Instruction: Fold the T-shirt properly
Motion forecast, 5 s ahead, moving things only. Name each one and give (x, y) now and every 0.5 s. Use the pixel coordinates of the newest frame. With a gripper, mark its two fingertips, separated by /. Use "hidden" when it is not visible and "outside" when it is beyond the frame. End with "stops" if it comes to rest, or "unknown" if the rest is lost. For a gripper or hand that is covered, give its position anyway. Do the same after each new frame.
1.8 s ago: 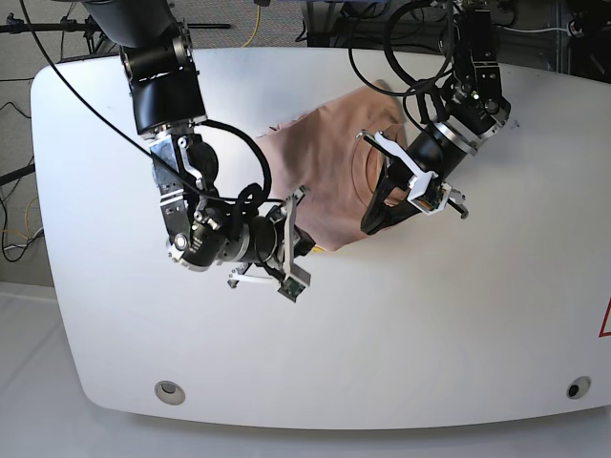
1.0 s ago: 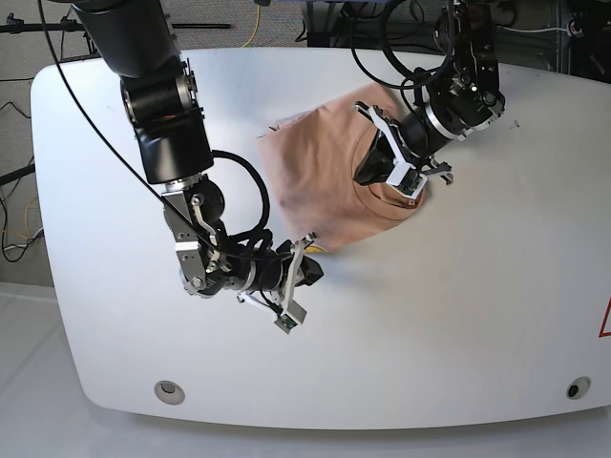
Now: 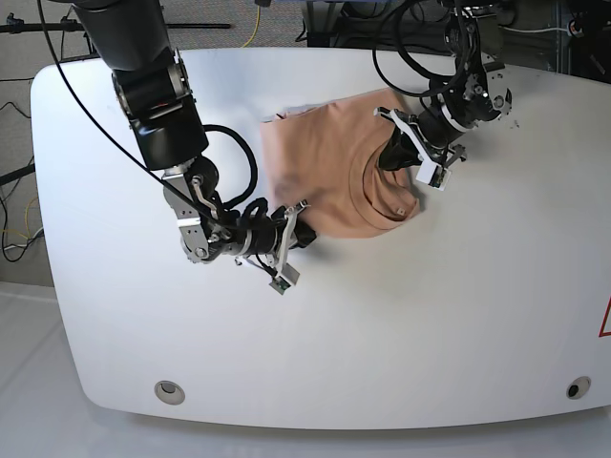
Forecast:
pink folded T-shirt: (341, 165) (349, 167) (357, 170) (358, 168) (337, 164) (316, 164) (309, 164) (308, 164) (308, 165) (306, 168) (303, 171)
robot's left gripper: (386, 170)/(386, 170) (392, 198)/(391, 198) (387, 226)/(387, 226) (375, 243)/(374, 243) (357, 255)/(356, 255) (373, 272)/(372, 272) (372, 212)/(371, 212) (376, 166)/(376, 166) (387, 144)/(387, 144) (392, 151)/(392, 151) (379, 165)/(378, 164)
robot's right gripper: (309, 238)/(309, 238) (292, 220)/(292, 220) (299, 195)/(299, 195) (296, 178)/(296, 178) (269, 176)/(269, 177) (241, 202)/(240, 202) (236, 220)/(236, 220) (233, 235)/(233, 235) (233, 228)/(233, 228) (232, 222)/(232, 222) (233, 210)/(232, 210)

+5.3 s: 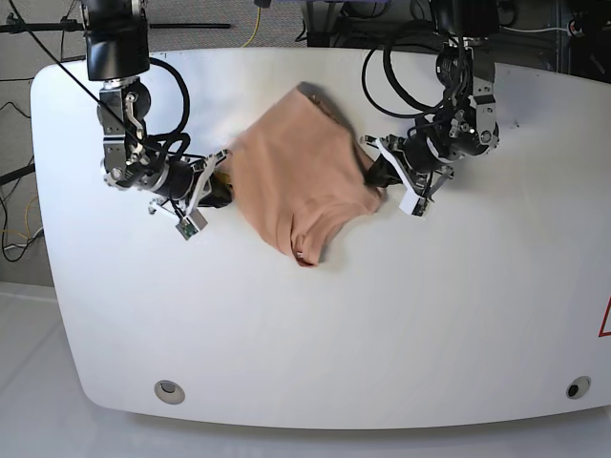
pink folded T-shirt: (302, 173) (298, 179) (296, 182) (296, 181) (298, 182) (301, 182) (301, 183) (305, 193) (309, 219) (308, 244) (309, 261)
robot's left gripper: (378, 181)/(377, 181) (376, 207)/(375, 207) (360, 224)/(360, 224) (357, 226)/(357, 225) (388, 252)/(388, 252) (403, 254)/(403, 254) (430, 235)/(430, 235) (434, 228)/(434, 227) (450, 227)/(449, 226) stops
robot's right gripper: (225, 201)/(225, 201) (223, 182)/(223, 182) (231, 163)/(231, 163) (215, 162)/(215, 162) (196, 159)/(196, 159) (234, 143)/(234, 143) (267, 123)/(266, 123) (297, 136)/(297, 136) (305, 168)/(305, 168) (301, 194)/(300, 194) (312, 217)/(312, 217)

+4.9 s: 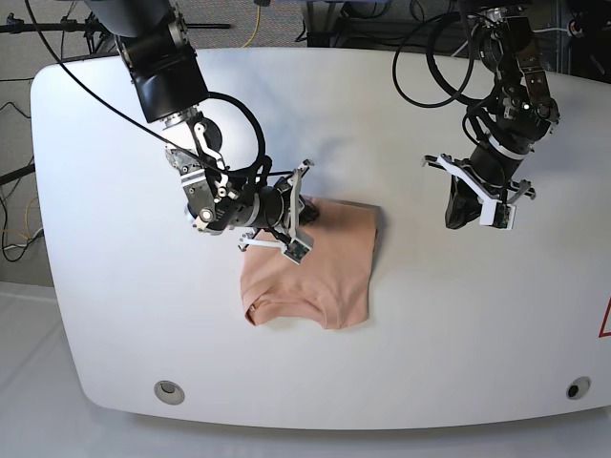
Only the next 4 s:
robot's left gripper: (453, 227)/(453, 227) (471, 227)/(470, 227) (515, 224)/(515, 224) (568, 157)/(568, 157) (574, 74)/(574, 74) (566, 21)/(565, 21) (493, 4)/(492, 4) (410, 7)/(409, 6) (430, 15)/(430, 14)
robot's right gripper: (309, 214)/(309, 214) (310, 218)/(310, 218) (216, 240)/(215, 240) (84, 161)/(84, 161) (19, 64)/(19, 64) outside outside outside outside

